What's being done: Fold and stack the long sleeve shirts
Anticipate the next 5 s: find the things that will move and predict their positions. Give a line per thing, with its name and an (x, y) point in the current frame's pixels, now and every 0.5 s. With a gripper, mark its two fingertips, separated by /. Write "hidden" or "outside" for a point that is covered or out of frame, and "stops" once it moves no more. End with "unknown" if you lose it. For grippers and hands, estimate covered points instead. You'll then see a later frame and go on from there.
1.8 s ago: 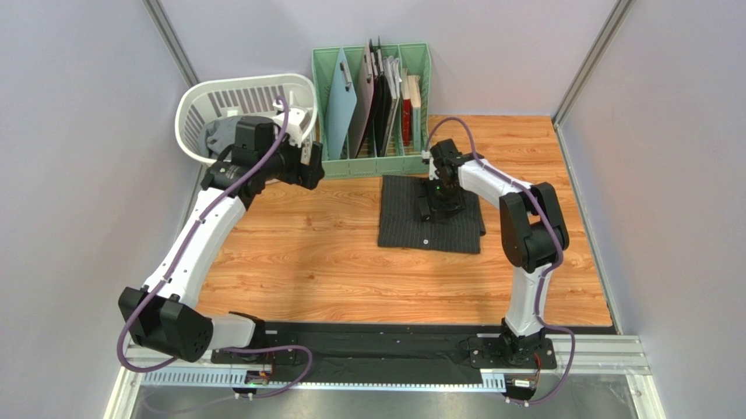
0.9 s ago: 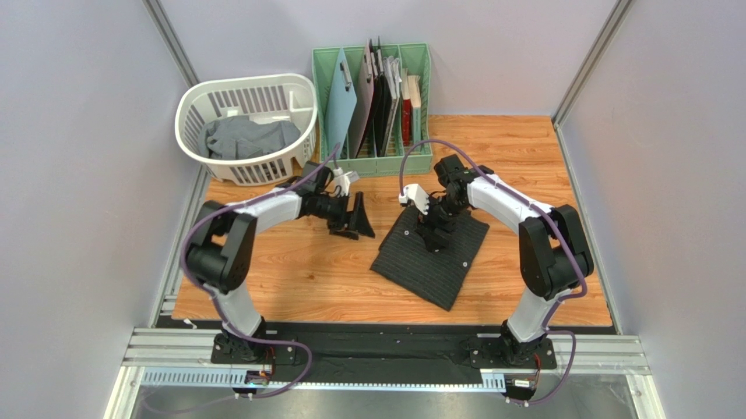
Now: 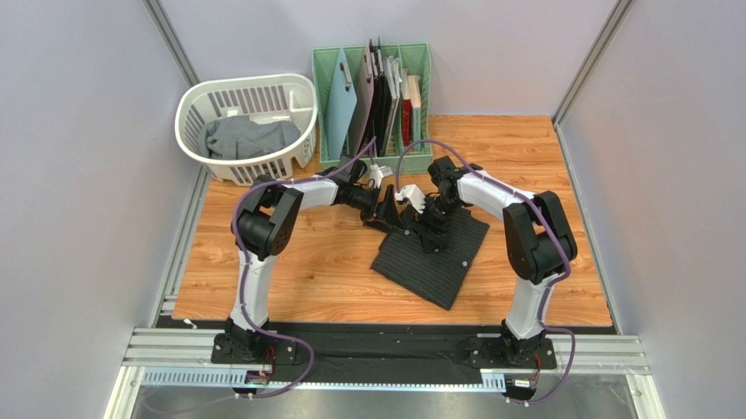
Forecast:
dark striped folded shirt: (430, 256) (430, 256) (421, 258) (355, 216) (363, 241) (392, 254) (393, 255) (405, 241) (419, 234) (418, 239) (420, 258)
robot's left gripper: (391, 233)/(404, 229) (398, 236)/(406, 234) (394, 242)/(394, 242) (349, 206)/(349, 206) (376, 241)/(376, 241) (414, 246)/(427, 265) (355, 186)/(375, 204) (320, 199)/(342, 214) (321, 204)/(342, 218) (319, 191)/(341, 207) (298, 195)/(322, 206)
robot's right gripper: (427, 252)/(433, 235) (427, 251)/(433, 235) (424, 254)/(432, 237) (442, 234)/(458, 219) (461, 236)/(479, 230) (468, 238)/(484, 243) (443, 244)/(454, 255) (446, 215)/(446, 215) (441, 204)/(458, 201) (426, 229)/(440, 225) (438, 249)/(436, 235)

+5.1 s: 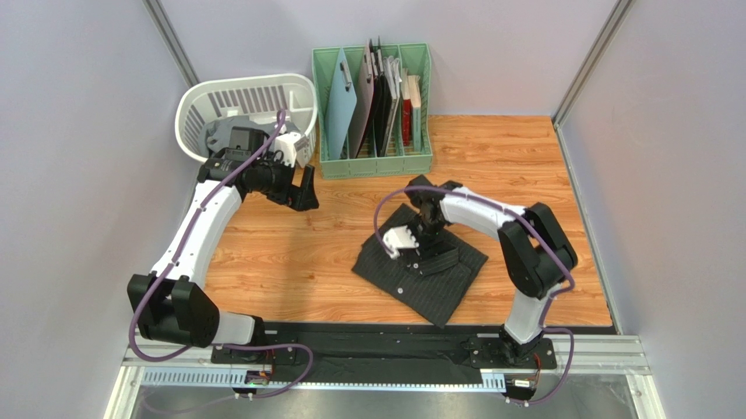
robot's left gripper: (293, 195)/(317, 205) (323, 205)/(339, 214) (366, 219)/(372, 225) (346, 251)/(349, 253) (357, 220)/(364, 229) (365, 237)/(372, 247) (363, 242)/(367, 248) (366, 244)/(367, 246) (367, 236)/(371, 242) (367, 239)/(370, 244) (368, 245)/(368, 245)
robot's right gripper: (432, 254)/(422, 239) (415, 211)/(409, 191) (446, 237)/(450, 230) (440, 245)/(447, 242) (441, 230)/(449, 225) (444, 248)/(451, 245) (445, 252)/(453, 249) (450, 249)/(458, 245) (452, 251)/(457, 249) stops

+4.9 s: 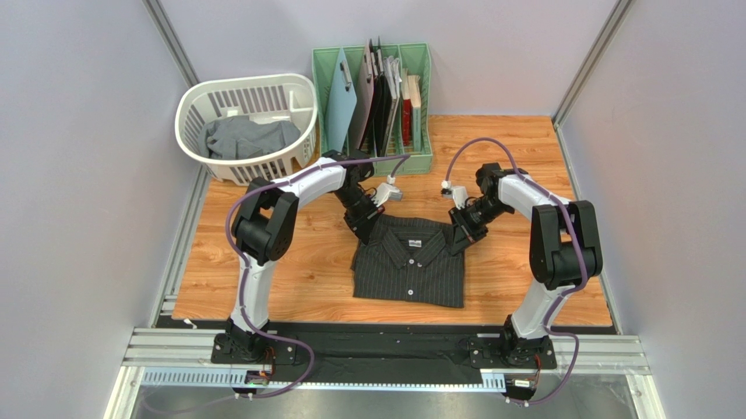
dark striped folded shirt: (410, 260) (410, 261) (411, 252) (413, 246) (414, 244) (431, 237) (487, 203) (505, 192) (506, 182) (508, 150) (508, 147)
robot's left gripper: (368, 245)/(368, 245) (365, 242)/(365, 242) (371, 219)/(371, 219) (367, 223)/(367, 223) (343, 186)/(360, 201) (319, 201)/(338, 213) (317, 195)/(335, 209) (317, 192)/(335, 206) (314, 193)/(333, 206) (303, 194)/(323, 207) (306, 150)/(327, 163)
robot's right gripper: (454, 253)/(454, 253) (456, 250)/(456, 250) (459, 236)/(459, 236) (459, 230)/(460, 229) (425, 229)/(445, 211) (416, 260)/(432, 239) (489, 216)/(506, 200) (492, 222)/(520, 216) (484, 227)/(514, 230) (485, 180)/(513, 184) (484, 162)/(513, 160)

